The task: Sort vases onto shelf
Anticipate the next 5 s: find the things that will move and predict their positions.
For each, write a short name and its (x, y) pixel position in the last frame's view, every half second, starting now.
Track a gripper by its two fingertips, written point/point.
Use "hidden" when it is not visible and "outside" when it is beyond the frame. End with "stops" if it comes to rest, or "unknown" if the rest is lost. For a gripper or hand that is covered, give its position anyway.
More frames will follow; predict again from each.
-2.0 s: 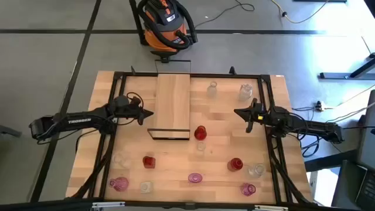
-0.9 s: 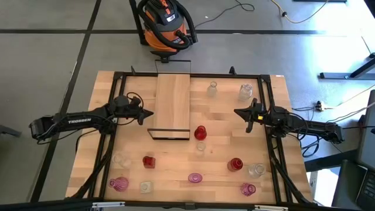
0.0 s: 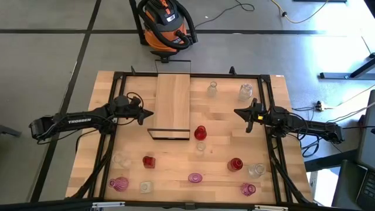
robot's left gripper: (154, 113)/(154, 113) (154, 113)/(154, 113) (154, 113)/(154, 113) (154, 113)/(154, 113) (154, 113)/(154, 113) (154, 113)/(154, 113) (153, 110)/(153, 110) (152, 95)/(152, 95) (118, 65)/(118, 65) (139, 69)/(139, 69) (145, 93)/(145, 93)

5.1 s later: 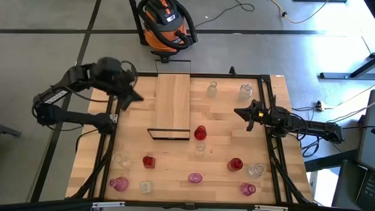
clear round glass vase: (121, 160) (121, 160) (121, 160) (121, 160) (121, 160) (121, 160) (121, 160) (121, 160) (121, 160) (125, 151) (132, 135)
robot's left gripper: (143, 102)/(143, 102) (125, 122)/(125, 122) (122, 129)/(122, 129) (137, 152)/(137, 152) (144, 154)/(144, 154) (144, 154)/(144, 154) (121, 155)/(121, 155) (112, 152)/(114, 154) (112, 152)/(117, 157) (114, 155)/(118, 159) (118, 146)/(118, 147)
robot's right gripper: (234, 110)/(234, 110) (251, 88)/(251, 88) (254, 85)/(254, 85) (251, 87)/(251, 87) (253, 86)/(253, 86) (267, 79)/(267, 79) (228, 80)/(228, 80) (210, 82)/(210, 82) (211, 81)/(211, 81) stops

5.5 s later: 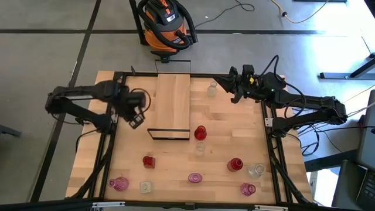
clear round glass vase: (138, 120) (155, 104) (167, 108) (169, 107) stops
robot's left gripper: (132, 119)/(132, 119) (151, 98)/(151, 98) (163, 103)/(163, 103) (165, 103)/(165, 104) (166, 100)/(166, 102) (166, 88)/(167, 90) (155, 96)/(155, 96) (163, 101)/(163, 101) (164, 103)/(164, 103) (155, 92)/(155, 92) (145, 89)/(145, 89)
robot's right gripper: (213, 76)/(213, 76) (214, 76)/(214, 76) (218, 74)/(218, 74) (221, 74)/(221, 74) (221, 74)/(221, 74) (221, 75)/(221, 74) (221, 77)/(221, 77) (221, 77)/(221, 77) (220, 77)/(220, 77) (219, 76)/(219, 76) (211, 73)/(212, 72)

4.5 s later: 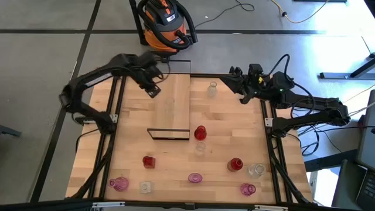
small clear glass bottle vase: (212, 90) (212, 90) (212, 90) (212, 90) (212, 90) (212, 90) (202, 100) (192, 105) (187, 108) stops
robot's left gripper: (155, 92)/(155, 92) (145, 89)/(145, 89) (145, 89)/(145, 89) (145, 89)/(145, 89) (145, 89)/(145, 89) (144, 88)/(144, 88) (145, 86)/(145, 86) (148, 88)/(148, 88) stops
robot's right gripper: (219, 76)/(219, 76) (211, 73)/(212, 72) (212, 75)/(215, 74) (214, 80)/(217, 79) (214, 85)/(216, 84) (215, 90)/(215, 90) (198, 95)/(198, 95) (192, 104)/(192, 104) (187, 106)/(187, 106) (185, 107)/(186, 107) (184, 108)/(186, 107)

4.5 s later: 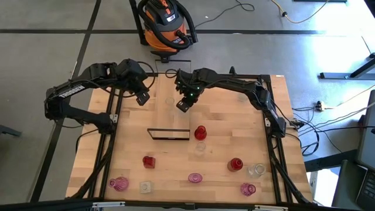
robot's right gripper: (185, 107)/(186, 107) (184, 108)/(186, 107) (181, 107)/(183, 105) (180, 106)/(182, 105) (180, 105)/(182, 103) (179, 106)/(181, 105) (179, 106)/(181, 104) (184, 102)/(185, 101) (194, 104)/(196, 102) (191, 112)/(193, 110) (188, 112)/(190, 110)

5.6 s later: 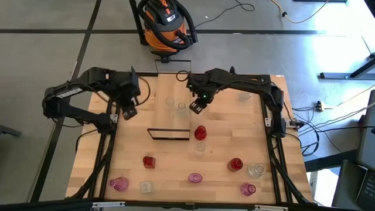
red square glass vase: (149, 162) (149, 162) (149, 162) (148, 162) (142, 157) (138, 126) (153, 118) (165, 123) (169, 125) stops
robot's left gripper: (135, 110)/(135, 110) (138, 145)/(138, 145) (144, 159)/(145, 160) (145, 156)/(148, 159) (138, 156)/(138, 156) (130, 117)/(130, 117) (150, 115)/(151, 115) (163, 121)/(163, 121) (166, 121)/(166, 121) (167, 121)/(169, 122) (163, 115)/(164, 116)
robot's right gripper: (200, 108)/(202, 106) (209, 107)/(211, 105) (220, 98)/(221, 95) (225, 95)/(227, 93) (225, 95)/(227, 92) (220, 94)/(222, 92) (221, 96)/(223, 93) (221, 96)/(223, 93) (222, 96)/(224, 94) (222, 96)/(224, 94) (215, 104)/(217, 102)

